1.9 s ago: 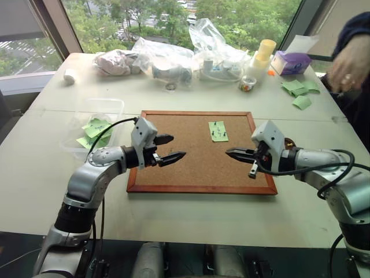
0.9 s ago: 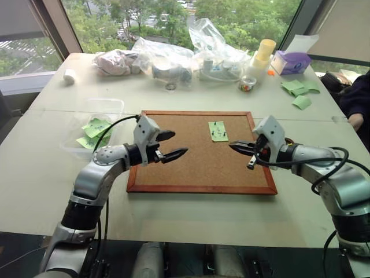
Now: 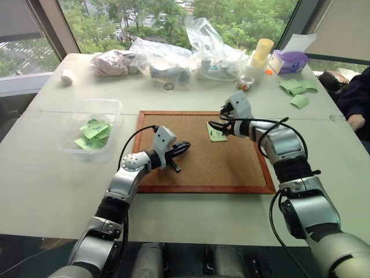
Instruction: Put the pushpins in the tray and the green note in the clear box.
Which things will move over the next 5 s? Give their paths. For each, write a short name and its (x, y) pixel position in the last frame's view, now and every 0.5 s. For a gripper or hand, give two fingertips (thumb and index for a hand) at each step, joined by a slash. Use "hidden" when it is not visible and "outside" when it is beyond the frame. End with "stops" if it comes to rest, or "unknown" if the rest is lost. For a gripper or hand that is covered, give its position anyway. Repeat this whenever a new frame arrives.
dark pushpin: (213, 123) (210, 123) (219, 113) (259, 114) (272, 140) hidden hidden hidden hidden hidden hidden
dark pushpin: (223, 134) hidden (220, 134) (221, 134) (220, 134) (220, 134) (219, 134) (218, 134) (218, 133) (259, 132) (270, 145)
right gripper: (208, 122)/(220, 116) (205, 125)/(214, 120) (216, 113)/(221, 111) (257, 113)/(260, 111) (269, 139)/(272, 138) (261, 139)/(278, 136) (245, 137)/(262, 132) (229, 135)/(237, 132) (216, 133)/(219, 131) (257, 131)/(260, 130) (268, 144)/(271, 143)
human hand: (348, 122)/(352, 130) (349, 127)/(356, 137) (343, 118)/(348, 126) (342, 115)/(348, 122) (341, 115)/(348, 122) (342, 115)/(348, 123) (341, 115)/(347, 123) (340, 115)/(346, 124) (341, 116)/(346, 125) (340, 112)/(346, 120) (340, 114)/(345, 120)

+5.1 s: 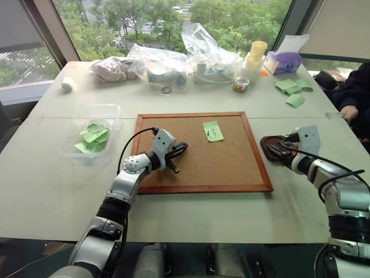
green paper note: (213, 131) (213, 131) (212, 131) (211, 130) (208, 128) (213, 126) (212, 129) (207, 150) (209, 145) (213, 131) (206, 133)
dark pushpin: (208, 133) (208, 133) (208, 133) (206, 133) (203, 133) (207, 131) (207, 132) (202, 142) (206, 136) (209, 122) (202, 125)
left gripper: (186, 144)/(188, 145) (186, 144)/(188, 145) (186, 144)/(188, 145) (184, 143)/(186, 145) (181, 143)/(184, 145) (182, 144)/(184, 145) (182, 137)/(187, 139) (188, 122)/(202, 124) (193, 128)/(207, 128) (196, 136)/(207, 138) (204, 136)/(209, 138)
right gripper: (268, 148)/(271, 146) (262, 147)/(278, 143) (251, 138)/(272, 131) (220, 133)/(234, 126) (204, 133)/(208, 131) (205, 131)/(208, 129) (205, 133)/(207, 130) (200, 142)/(201, 139) (203, 137)/(205, 133) (207, 122)/(209, 120) (199, 125)/(202, 122)
human hand: (341, 114)/(345, 120) (343, 117)/(350, 128) (344, 120)/(354, 131) (346, 122)/(355, 134) (342, 121)/(353, 134) (344, 122)/(354, 134) (346, 123)/(356, 136) (348, 123)/(357, 136) (348, 124)/(357, 138) (349, 124)/(358, 138) (356, 123)/(363, 135)

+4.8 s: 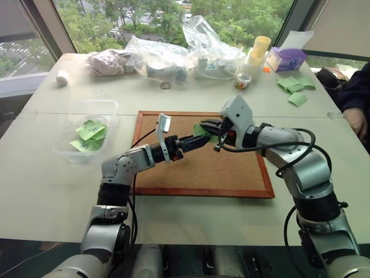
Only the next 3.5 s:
green paper note: (206, 133) (205, 134) (197, 127) (191, 128) (190, 129) (153, 124) (116, 119) (102, 127)
dark pushpin: (202, 125) (202, 125) (227, 108) (279, 141) (272, 148) hidden hidden hidden
left gripper: (202, 136)/(210, 138) (205, 135)/(208, 137) (195, 129)/(197, 130) (190, 130)/(191, 131) (188, 131)/(190, 133) (145, 122)/(151, 121) (102, 114)/(111, 110) (81, 118)/(95, 111)
right gripper: (199, 125)/(202, 122) (199, 125)/(202, 122) (224, 108)/(227, 105) (277, 141)/(280, 139) (269, 148)/(281, 142) (247, 144)/(260, 134) (225, 140)/(240, 126) (217, 140)/(232, 123)
human hand: (349, 123)/(358, 138) (367, 122)/(369, 130) outside (365, 123)/(368, 135) (365, 104)/(369, 112) outside outside outside

